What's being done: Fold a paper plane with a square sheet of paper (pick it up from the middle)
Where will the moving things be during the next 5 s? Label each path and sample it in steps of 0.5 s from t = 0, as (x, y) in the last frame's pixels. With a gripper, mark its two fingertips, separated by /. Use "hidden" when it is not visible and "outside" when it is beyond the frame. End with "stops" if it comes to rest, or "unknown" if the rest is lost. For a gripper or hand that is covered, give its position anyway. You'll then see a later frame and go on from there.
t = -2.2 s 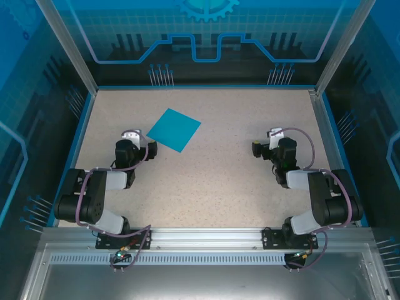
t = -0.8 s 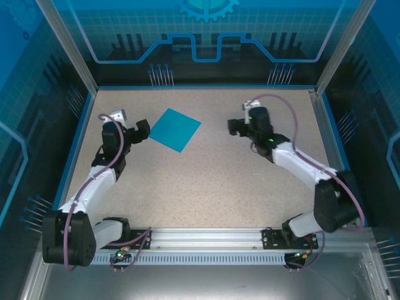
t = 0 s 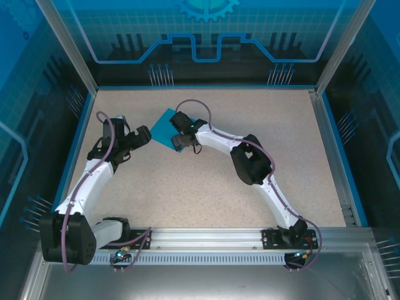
teal square paper sheet: (174, 130) (192, 145) (204, 148) (205, 148) (214, 162) (222, 171) stops
robot's left gripper: (126, 142)/(145, 133) (126, 142)/(145, 133) (128, 143)/(147, 134) (129, 145)/(148, 135) (130, 146)/(149, 136) (133, 148)/(151, 137) (135, 149)/(153, 139) stops
robot's right gripper: (180, 144)/(198, 136) (201, 159)/(218, 148) (199, 147)/(218, 140) (188, 149)/(207, 145) (204, 173)/(220, 164) (209, 164)/(230, 161) (211, 166)/(232, 168) (210, 170)/(231, 172) (211, 171)/(229, 173) (213, 171)/(229, 173) (216, 171)/(228, 172)

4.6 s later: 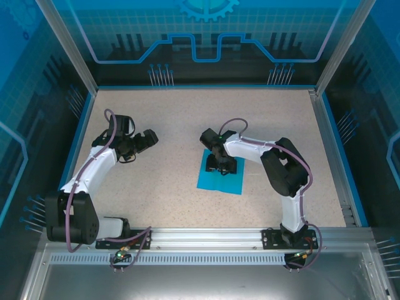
teal square paper sheet: (222, 171) (221, 171) (212, 165) (209, 163) (215, 167) stops
robot's left gripper: (136, 151)/(154, 140) (138, 151)/(155, 140) (165, 151)/(180, 142) (180, 157)/(194, 150) (182, 157)/(196, 150) (187, 159)/(199, 154) (190, 161)/(198, 157) (192, 161)/(198, 157) (194, 162)/(200, 160) (199, 164)/(204, 162) (206, 163)/(207, 162)
robot's right gripper: (213, 171)/(229, 173) (217, 171)/(223, 172) (201, 157)/(204, 158) (211, 166)/(217, 167) (218, 168)/(226, 169) (216, 169)/(226, 169) stops

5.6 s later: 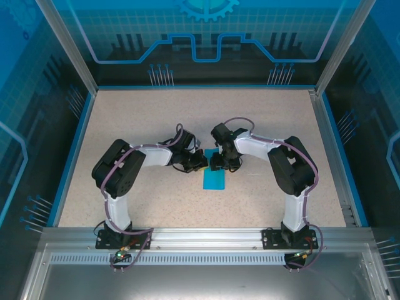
robot's right gripper: (216, 171)/(227, 171) (215, 169)/(226, 169) (213, 158)/(218, 158) (217, 167)/(219, 168) (224, 168)/(226, 168) (213, 160)/(215, 160) (224, 155)/(226, 156) (214, 152)/(216, 153) (222, 149)/(223, 149) (216, 153)/(218, 154) (216, 175)/(218, 175)

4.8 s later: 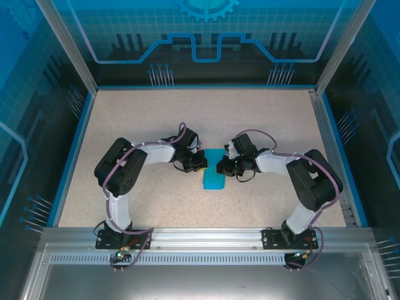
robot's left gripper: (206, 169)/(206, 169) (206, 169)/(206, 169) (207, 169)/(207, 169) (207, 169)/(207, 169) (204, 168)/(207, 167) (198, 163)/(201, 162) (212, 173)/(212, 173) (216, 174)/(217, 174) (216, 177)/(216, 177) stops
robot's right gripper: (216, 171)/(217, 172) (218, 180)/(219, 180) (225, 189)/(227, 190) (218, 184)/(220, 185) (217, 186)/(219, 187) (208, 170)/(210, 171) (213, 162)/(214, 163) (214, 166)/(214, 166) (214, 164)/(215, 165) (216, 167)/(216, 167) (219, 159)/(219, 159)

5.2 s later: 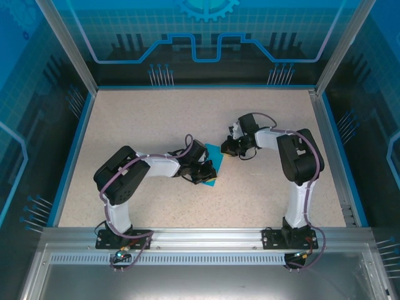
robot's left gripper: (215, 178)/(215, 178) (215, 178)/(215, 178) (215, 178)/(215, 178) (219, 172)/(219, 172) (218, 173)/(218, 173) (215, 180)/(215, 180) (211, 190)/(211, 190) (186, 167)/(191, 165) (176, 174)/(182, 169) (178, 175)/(185, 171) (190, 180)/(197, 176)
robot's right gripper: (221, 152)/(222, 152) (227, 140)/(227, 140) (216, 158)/(217, 158) (217, 160)/(218, 160) (217, 160)/(217, 160) (216, 160)/(217, 160) (216, 160)/(217, 160) (199, 161)/(200, 161) (199, 175)/(200, 175) (206, 168)/(208, 168) (210, 163)/(212, 163)

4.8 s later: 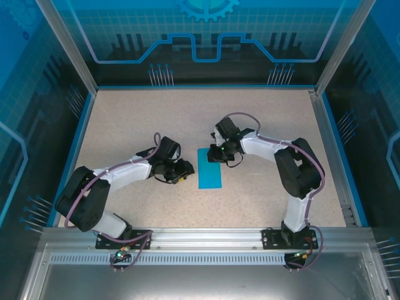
robot's left gripper: (185, 178)/(192, 174) (194, 183)/(201, 179) (197, 184)/(205, 179) (199, 183)/(207, 178) (197, 186)/(206, 180) (201, 185)/(210, 180) (205, 180)/(211, 177) (206, 179)/(211, 176) (208, 176)/(213, 174) (212, 172)/(217, 169) (212, 173)/(219, 169)
robot's right gripper: (209, 160)/(211, 160) (212, 163)/(214, 163) (212, 163)/(214, 164) (212, 163)/(214, 164) (212, 162)/(214, 163) (212, 162)/(214, 163) (211, 165)/(212, 165) (214, 159)/(216, 160) (216, 168)/(217, 168) (219, 164)/(221, 165) (223, 169)/(229, 171)

